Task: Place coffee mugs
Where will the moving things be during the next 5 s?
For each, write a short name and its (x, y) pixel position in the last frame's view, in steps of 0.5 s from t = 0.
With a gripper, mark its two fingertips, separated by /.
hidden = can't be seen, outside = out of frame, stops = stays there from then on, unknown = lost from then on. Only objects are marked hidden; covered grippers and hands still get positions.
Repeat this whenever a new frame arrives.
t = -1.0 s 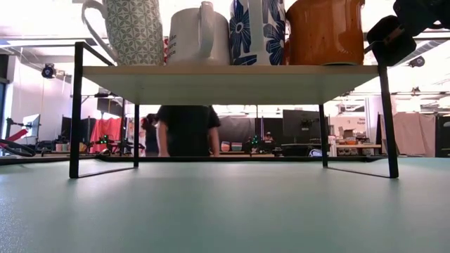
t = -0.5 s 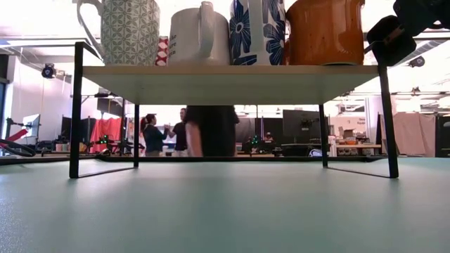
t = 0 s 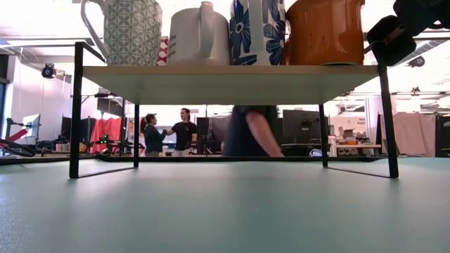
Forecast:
robot's left gripper: (140, 3)/outside outside outside (95, 17)/(96, 13) (95, 51)/(97, 47) (101, 55)/(102, 50) (107, 65)/(107, 60) (108, 71)/(108, 67) stops

